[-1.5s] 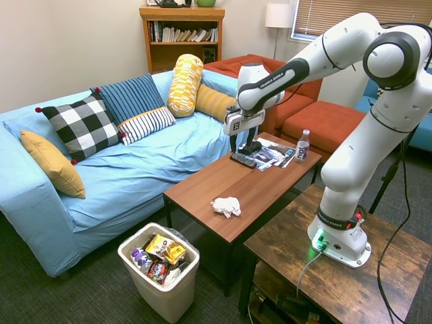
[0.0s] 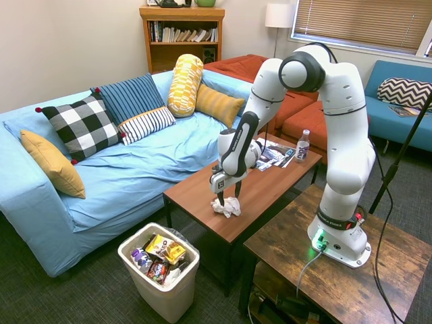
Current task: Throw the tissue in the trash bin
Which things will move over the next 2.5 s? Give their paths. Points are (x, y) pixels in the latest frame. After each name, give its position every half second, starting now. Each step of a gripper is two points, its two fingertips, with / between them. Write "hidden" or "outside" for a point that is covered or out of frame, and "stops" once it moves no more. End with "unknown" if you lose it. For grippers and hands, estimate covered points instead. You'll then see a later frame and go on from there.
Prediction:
crumpled white tissue: (227, 207) (227, 206) (227, 205) (227, 203) (212, 210) (190, 223)
robot gripper: (223, 206)/(236, 198) (224, 207)/(235, 199) (225, 207)/(234, 200) (225, 205)/(230, 201) (211, 211)/(215, 207) (190, 224)/(194, 220)

